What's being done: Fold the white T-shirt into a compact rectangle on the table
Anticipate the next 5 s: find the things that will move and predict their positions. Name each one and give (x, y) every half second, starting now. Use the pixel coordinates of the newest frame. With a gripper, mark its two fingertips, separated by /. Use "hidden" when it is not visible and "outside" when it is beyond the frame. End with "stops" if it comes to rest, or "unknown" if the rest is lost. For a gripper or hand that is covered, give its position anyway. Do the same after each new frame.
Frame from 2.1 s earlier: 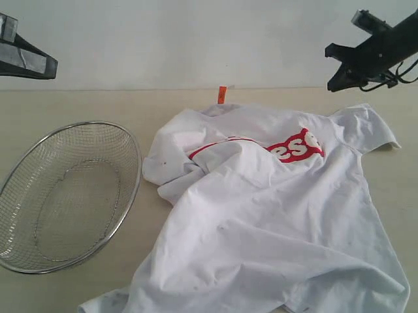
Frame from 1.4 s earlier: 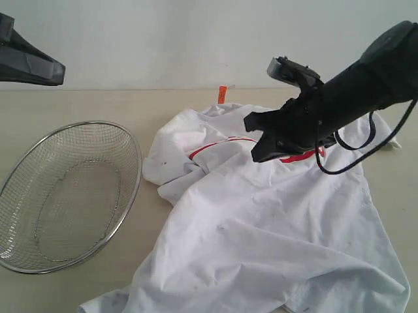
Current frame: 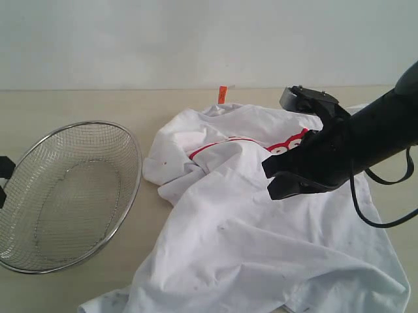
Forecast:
wire mesh basket: (68, 197) (68, 199) (62, 201) (45, 198) (33, 196) stops
robot's left gripper: outside/(4, 204) outside/(6, 214) outside outside outside outside (21, 120)/(29, 114) (107, 183)/(109, 183) (121, 205)/(124, 205) (121, 199)/(123, 200) (121, 199)/(123, 199)
robot's right gripper: (270, 194)/(270, 194) (269, 193)/(270, 193) (269, 192)/(269, 192) (268, 192)/(269, 192) (268, 192)/(269, 192) (268, 192)/(269, 192) (267, 195)/(267, 195) (318, 265)/(319, 265) outside outside outside

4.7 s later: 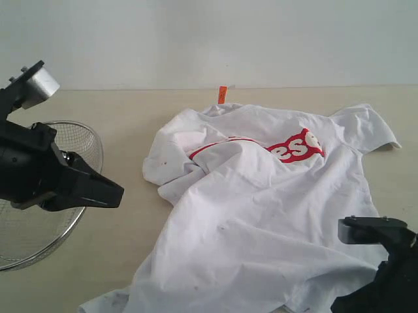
white T-shirt: (265, 215) (267, 216) (270, 216) (272, 217) (273, 217) (276, 217) stops
robot's left gripper: (121, 199)/(123, 199) (121, 199)/(123, 199) (121, 201)/(124, 202) (121, 203)/(123, 204) (120, 201)/(123, 201) (120, 201)/(123, 201) (117, 196)/(120, 196) (114, 175)/(116, 175) (156, 104)/(159, 104) (155, 109)/(166, 110) (167, 139)/(178, 141)
robot's right gripper: outside outside outside outside outside outside outside (381, 232)/(382, 232) (274, 154)/(274, 154) (272, 154)/(272, 154) (270, 153)/(270, 153)

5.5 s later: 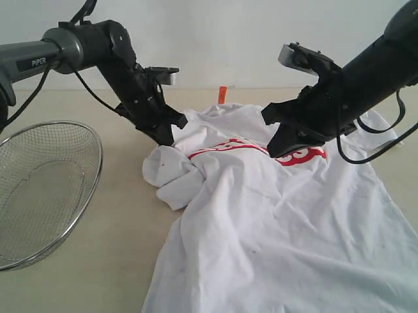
robot's left gripper: (168, 144)/(170, 145) (157, 148)/(159, 149) (146, 111)/(147, 112) (151, 93)/(153, 94) (142, 137)/(144, 138) (137, 166)/(139, 166) (139, 171)/(141, 172) (129, 172)/(131, 173) (118, 151)/(120, 152) (143, 144)/(145, 144) (161, 168)/(163, 168)
robot's right gripper: (269, 153)/(269, 153) (253, 158)/(253, 158) stops

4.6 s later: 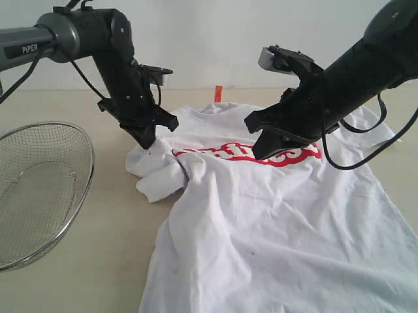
white T-shirt: (274, 215) (274, 215) (272, 215) (267, 215) stops
robot's left gripper: (151, 147)/(153, 147) (160, 167)/(161, 168) (134, 162)/(136, 162) (113, 148)/(115, 149) (151, 118)/(152, 119) (153, 138)/(155, 139) (146, 140)/(147, 140) (144, 120)/(146, 120) (172, 99)/(174, 99) (181, 118)/(183, 119) (200, 124)/(202, 124)
robot's right gripper: (254, 155)/(255, 155) (254, 155)/(255, 155) (254, 155)/(255, 155) (254, 156)/(255, 156) (254, 155)/(255, 155) (254, 155)/(255, 155) (255, 155)/(255, 155) (256, 150)/(257, 150) (271, 114)/(271, 114) (274, 138)/(274, 138) (277, 150)/(277, 150)

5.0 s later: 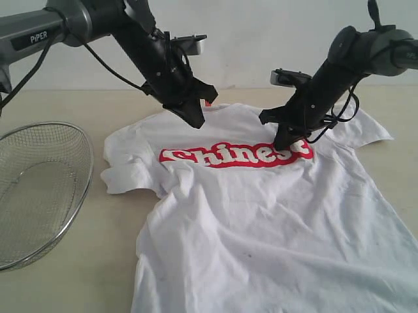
robot's left gripper: (200, 124)/(202, 124) (191, 146)/(193, 147) (179, 147)/(180, 148) (167, 153)/(169, 154) (156, 150)/(158, 151) (139, 141)/(140, 141) (147, 129)/(149, 129) (137, 140)/(139, 140) (151, 131)/(153, 131) (158, 148)/(160, 148) (151, 266)/(153, 268)
robot's right gripper: (277, 150)/(277, 150) (291, 144)/(291, 144) (294, 138)/(294, 138) (261, 121)/(261, 121) (261, 123)/(261, 123) (261, 124)/(261, 124) (265, 132)/(265, 132) (277, 165)/(277, 165) (275, 144)/(276, 144) (295, 146)/(295, 146) (316, 213)/(316, 213)

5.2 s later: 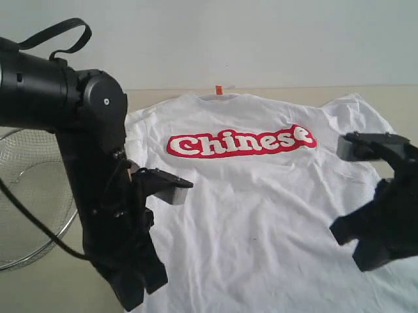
robot's left gripper: (136, 303)/(139, 306) outside outside outside outside outside (142, 308)/(144, 310) (164, 265)/(167, 266) (168, 253)/(170, 255) stops
robot's right gripper: (355, 262)/(355, 262) (383, 309)/(384, 309) (380, 304)/(381, 304) (378, 300)/(378, 300) (391, 311)/(392, 311) outside (359, 196)/(360, 196) (292, 97)/(292, 97) (281, 106)/(281, 106) (279, 123)/(279, 123) (360, 90)/(382, 102)

